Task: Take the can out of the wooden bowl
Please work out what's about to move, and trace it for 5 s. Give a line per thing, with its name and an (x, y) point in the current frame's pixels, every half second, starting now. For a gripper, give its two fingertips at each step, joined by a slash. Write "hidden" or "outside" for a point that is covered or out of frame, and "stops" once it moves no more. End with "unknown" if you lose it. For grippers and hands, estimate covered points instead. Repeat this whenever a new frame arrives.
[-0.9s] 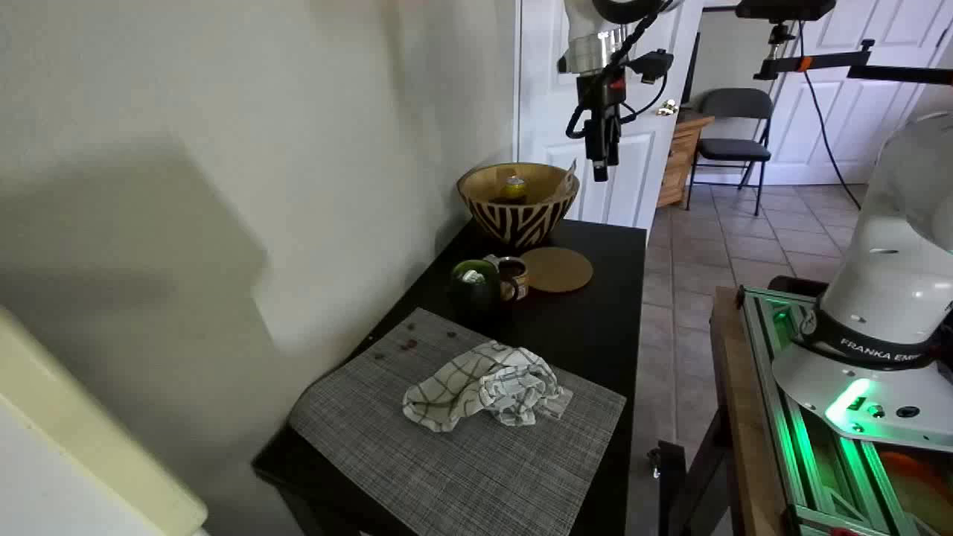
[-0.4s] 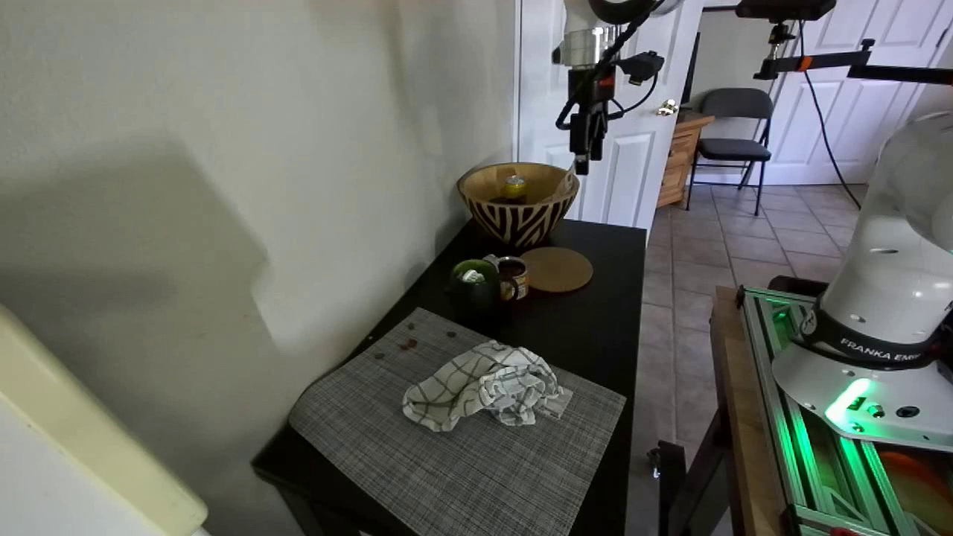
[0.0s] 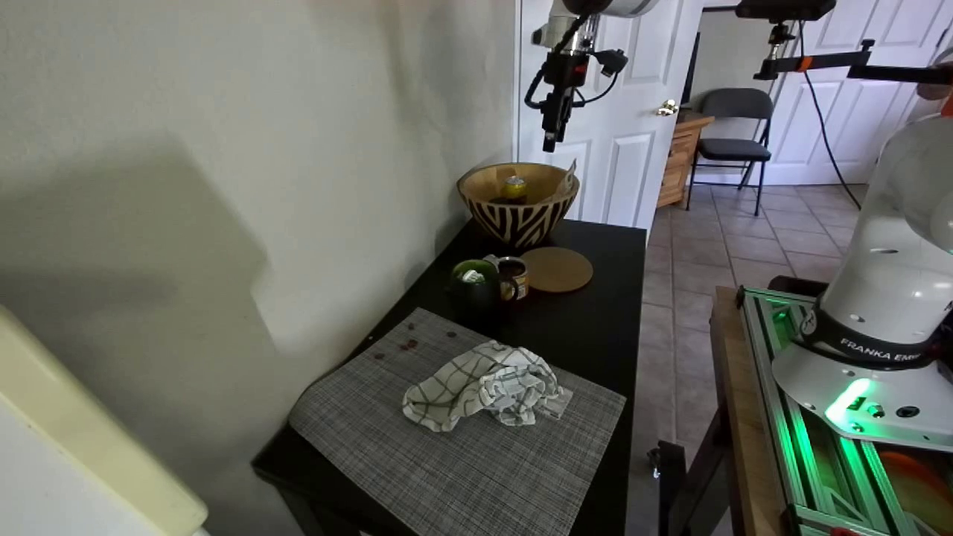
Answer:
yellow and blue can: (514, 204) (514, 204) (514, 204) (514, 204) (514, 204) (514, 204) (514, 204) (514, 204) (514, 203) (514, 201) (511, 181)
gripper: (558, 142)/(550, 152) (552, 132)/(546, 141) (554, 136)/(549, 142) (568, 145)/(569, 150) (553, 146)/(555, 154) (540, 148)/(540, 160) (524, 171)/(524, 183) (520, 176)/(519, 189) (518, 181)/(518, 190) (517, 176)/(518, 185) (514, 155)/(516, 164)

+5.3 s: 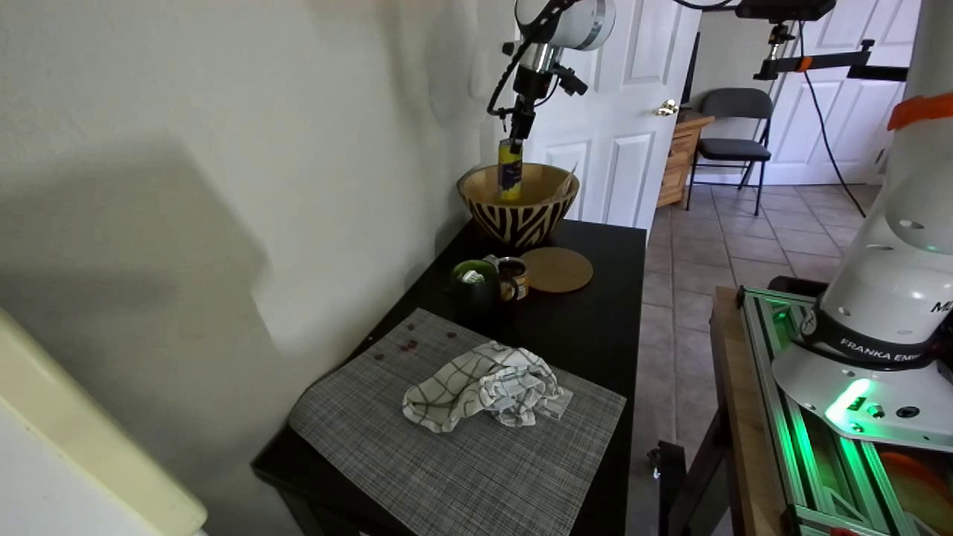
yellow and blue can: (509, 170) (499, 147) (490, 169) (485, 210) (480, 238) (470, 244) (450, 268) (437, 297) (435, 313) (433, 319) (433, 322)
gripper: (513, 144)/(515, 153) (501, 117)/(508, 128) (486, 131)/(504, 140) (476, 175)/(503, 183) (472, 204)/(501, 212) (468, 205)/(496, 213) (439, 229)/(458, 243) (431, 262)/(449, 277) (430, 280)/(447, 297) (426, 284)/(444, 301) (420, 274)/(445, 299)

